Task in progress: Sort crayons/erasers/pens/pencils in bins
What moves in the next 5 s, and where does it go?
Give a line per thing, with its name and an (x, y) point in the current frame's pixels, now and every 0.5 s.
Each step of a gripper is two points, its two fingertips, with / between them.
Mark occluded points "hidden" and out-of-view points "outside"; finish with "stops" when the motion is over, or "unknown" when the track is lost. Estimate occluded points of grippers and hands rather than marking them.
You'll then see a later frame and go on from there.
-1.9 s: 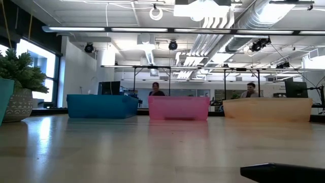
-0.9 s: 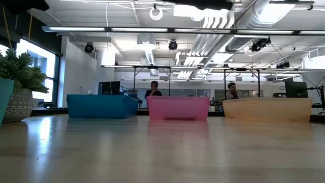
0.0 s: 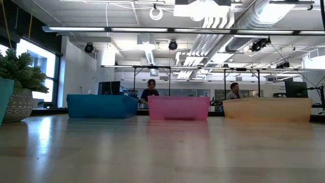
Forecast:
black pen: hidden hidden (146, 1) (142, 2) (139, 10) (125, 44) hidden hidden hidden hidden hidden
robot's left gripper: outside outside outside outside outside (132, 40)/(133, 39) (116, 66)/(117, 66) (113, 80)/(116, 79) (119, 65)/(125, 61) (119, 34)/(122, 29) (103, 18)/(103, 18)
robot's right gripper: outside outside outside outside (142, 5)/(145, 8) (154, 17)/(159, 20) (159, 34)/(162, 36) (167, 48)/(169, 49) (175, 53)/(176, 54) (181, 57)/(183, 60) (189, 37)/(192, 41)

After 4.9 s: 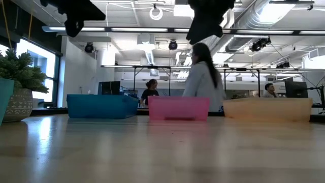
robot's left gripper: (107, 19)/(107, 18) (90, 11)/(90, 11) (83, 12)/(83, 12) (85, 29)/(85, 29) (89, 33)/(89, 33) stops
robot's right gripper: (187, 40)/(190, 44) (199, 24)/(201, 29) (227, 7)/(228, 11) (252, 16)/(253, 22) (261, 35)/(259, 41) (256, 56)/(255, 62) stops

